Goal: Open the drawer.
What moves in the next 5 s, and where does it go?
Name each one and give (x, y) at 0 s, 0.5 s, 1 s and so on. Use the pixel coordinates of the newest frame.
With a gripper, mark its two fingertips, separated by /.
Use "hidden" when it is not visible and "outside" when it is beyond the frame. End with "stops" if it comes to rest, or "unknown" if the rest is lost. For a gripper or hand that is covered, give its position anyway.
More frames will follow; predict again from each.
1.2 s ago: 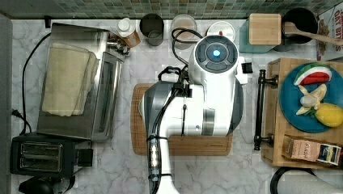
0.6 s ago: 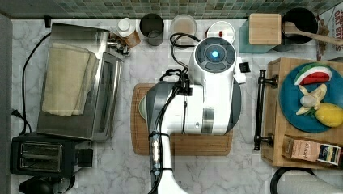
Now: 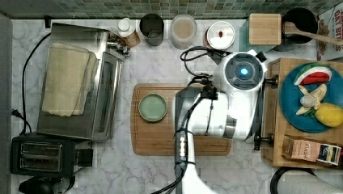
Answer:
wooden drawer with black handle: (304, 112) (304, 112) (304, 112) (304, 112) (304, 112) (304, 112) (304, 112) (304, 112) (301, 111) (283, 110) (263, 109)
gripper: (235, 86)/(209, 80) (271, 87)/(245, 82) (277, 101)/(254, 95) (267, 106)/(244, 102) (269, 103)/(245, 99) (265, 104)/(243, 101) (262, 105)/(241, 102) (262, 106)/(240, 102) (259, 106)/(238, 100) (243, 104)/(222, 97) (219, 101)/(197, 98)

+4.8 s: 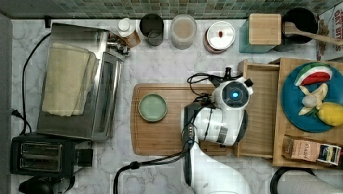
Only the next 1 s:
wooden drawer with black handle: (272, 110) (254, 109) (251, 108)
gripper: (229, 103)/(207, 98) (207, 100)/(185, 97) (206, 100)/(184, 96)

